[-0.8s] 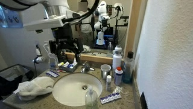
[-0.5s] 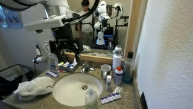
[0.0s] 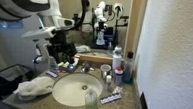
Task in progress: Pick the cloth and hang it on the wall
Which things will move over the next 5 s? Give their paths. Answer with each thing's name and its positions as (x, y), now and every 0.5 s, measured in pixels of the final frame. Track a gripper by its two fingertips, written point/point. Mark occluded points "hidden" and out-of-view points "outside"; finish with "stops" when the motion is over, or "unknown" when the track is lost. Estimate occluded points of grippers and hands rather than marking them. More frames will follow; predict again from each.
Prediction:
white towel: (35, 88) (35, 88) (35, 88) (35, 88) (34, 89) (35, 88) (43, 76) (55, 56) (67, 35) hidden hidden
gripper: (73, 63)/(59, 63) (51, 70)/(43, 67) (40, 77)/(35, 72) (38, 86)/(34, 81) (39, 86)/(38, 85) (38, 87)/(37, 86) (41, 77)/(41, 76) (46, 59)/(46, 58) (61, 34)/(61, 33) (78, 3)/(78, 3) outside

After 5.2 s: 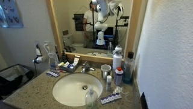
white towel: hidden hidden hidden hidden (148, 3) (147, 5) (145, 6) (152, 16) (156, 25) (157, 28) (158, 30)

